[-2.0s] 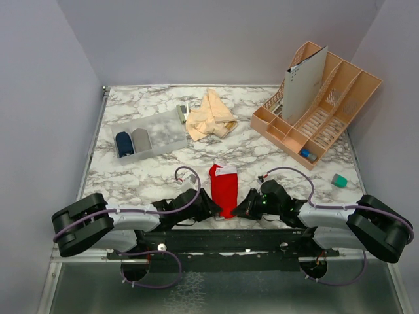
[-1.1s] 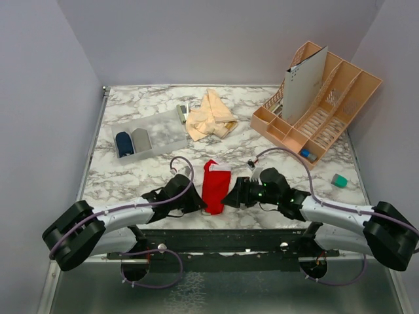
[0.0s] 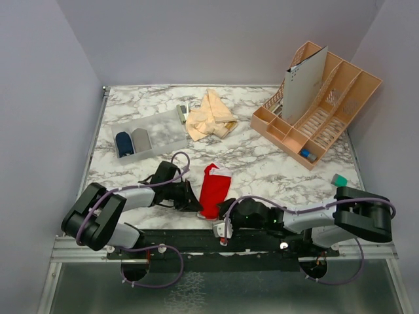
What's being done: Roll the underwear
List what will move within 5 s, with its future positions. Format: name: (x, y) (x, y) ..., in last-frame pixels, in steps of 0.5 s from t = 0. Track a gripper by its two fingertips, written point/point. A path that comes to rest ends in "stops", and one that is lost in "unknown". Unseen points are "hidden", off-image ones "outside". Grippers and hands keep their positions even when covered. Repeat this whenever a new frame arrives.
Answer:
red underwear: (215, 190) (215, 190) (215, 190) (215, 191) (216, 193) (221, 195) (222, 196) (222, 196) (213, 193) (201, 190) (196, 188)
robot's left gripper: (202, 209)/(202, 208) (202, 209)/(202, 208) (201, 208)/(202, 208) (201, 208)/(202, 208) (193, 208)/(202, 202) (190, 209)/(202, 201) (198, 215)/(209, 205) (202, 215)/(210, 208) (208, 211)/(208, 211) (192, 206)/(192, 205) (185, 207)/(185, 207)
robot's right gripper: (219, 218)/(216, 205) (216, 216)/(213, 207) (214, 216)/(212, 210) (212, 215)/(211, 214) (209, 217)/(209, 217) (213, 217)/(213, 217) (216, 218)/(216, 218) (216, 219)/(217, 218) (214, 221)/(215, 217) (206, 225)/(206, 206) (197, 218)/(197, 204)

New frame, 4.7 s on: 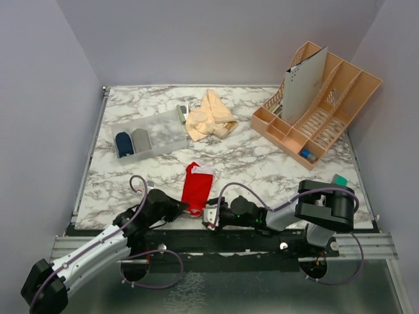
robot's left gripper: (187, 206)/(187, 205) (185, 207)/(185, 207) (185, 207)/(185, 207) (180, 209)/(188, 198) (173, 202)/(187, 191) (175, 208)/(188, 200) (177, 208)/(188, 201) (180, 208)/(192, 201) (182, 208)/(192, 202) (184, 204)/(191, 200) (188, 201)/(190, 200)
robot's right gripper: (202, 221)/(202, 203) (195, 217)/(194, 204) (194, 210)/(194, 209) (195, 208)/(195, 207) (193, 211)/(193, 211) (195, 207)/(195, 207) (195, 207)/(196, 207) (196, 207)/(196, 207) (197, 207)/(197, 207) (199, 208)/(200, 208) (200, 205)/(204, 203)

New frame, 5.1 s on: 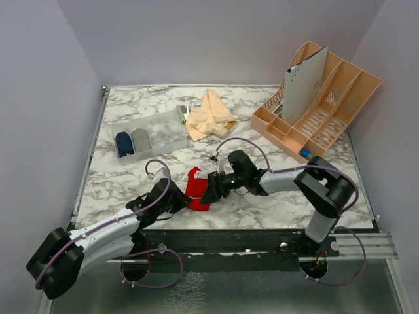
robot's left gripper: (189, 201)/(190, 200) (192, 200)/(193, 199) (193, 195)/(195, 194) (193, 196)/(195, 195) (193, 196)/(194, 195) (192, 196)/(193, 195) (187, 200)/(192, 197) (190, 199)/(190, 199) (191, 198)/(191, 198) (191, 198)/(191, 198) (180, 199)/(191, 193)
robot's right gripper: (200, 202)/(206, 199) (224, 177)/(239, 165) (210, 218)/(212, 200) (203, 210)/(203, 199) (202, 208)/(203, 197) (203, 204)/(203, 204) (202, 208)/(202, 208) (200, 217)/(201, 206) (199, 206)/(200, 198) (200, 204)/(200, 202) (193, 209)/(194, 206)

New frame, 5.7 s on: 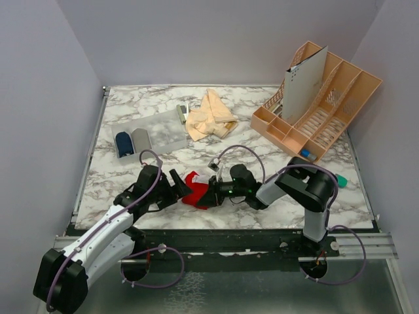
robot's left gripper: (177, 199)/(192, 191) (180, 202)/(193, 194) (184, 202)/(195, 196) (187, 201)/(197, 196) (197, 189)/(208, 184) (197, 183)/(210, 179) (182, 192)/(198, 186) (182, 204)/(195, 196) (187, 201)/(197, 195) (192, 198)/(197, 195) (192, 197)/(195, 195)
robot's right gripper: (197, 204)/(198, 203) (201, 200)/(201, 200) (201, 199)/(201, 199) (201, 200)/(202, 200) (207, 206)/(208, 205) (204, 202)/(205, 202) (204, 200)/(205, 200) (204, 200)/(205, 201) (204, 200)/(204, 201) (204, 200)/(206, 200) (209, 200)/(214, 198)

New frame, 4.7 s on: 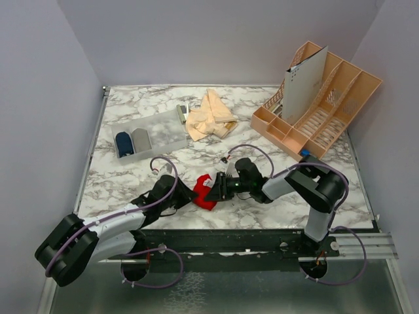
robot's left gripper: (192, 197)/(196, 195) (193, 196)/(196, 195) (193, 197)/(195, 195) (192, 197)/(194, 196) (192, 197)/(195, 196) (192, 197)/(194, 196) (184, 200)/(195, 194) (186, 198)/(198, 190) (190, 196)/(192, 195) (184, 199)/(195, 193) (188, 200)/(201, 194)
robot's right gripper: (204, 200)/(207, 200) (212, 193)/(218, 187) (218, 191)/(224, 180) (205, 211)/(208, 199) (200, 213)/(201, 201) (202, 208)/(204, 199) (202, 204)/(202, 203) (200, 205)/(201, 204) (201, 207)/(201, 207) (205, 208)/(205, 208) (211, 204)/(211, 204)

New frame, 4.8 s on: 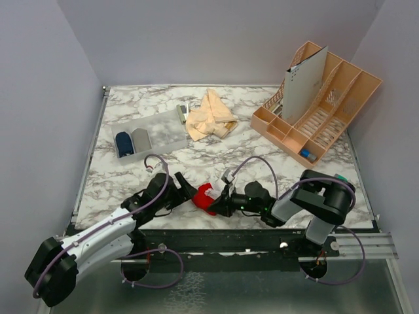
robot's left gripper: (182, 198)/(197, 191) (192, 200)/(206, 195) (198, 195)/(210, 191) (205, 189)/(206, 189) (202, 193)/(202, 192) (200, 194)/(201, 194) (193, 198)/(201, 195) (190, 199)/(204, 193) (200, 202)/(208, 197) (204, 197)/(208, 195) (201, 197)/(205, 195)
robot's right gripper: (208, 207)/(208, 206) (215, 204)/(215, 204) (216, 202)/(216, 202) (215, 201)/(217, 202) (216, 196)/(222, 185) (203, 211)/(208, 196) (204, 209)/(205, 207) (209, 206)/(210, 205) (213, 206)/(214, 205) (210, 203)/(216, 196) (210, 215)/(217, 197)

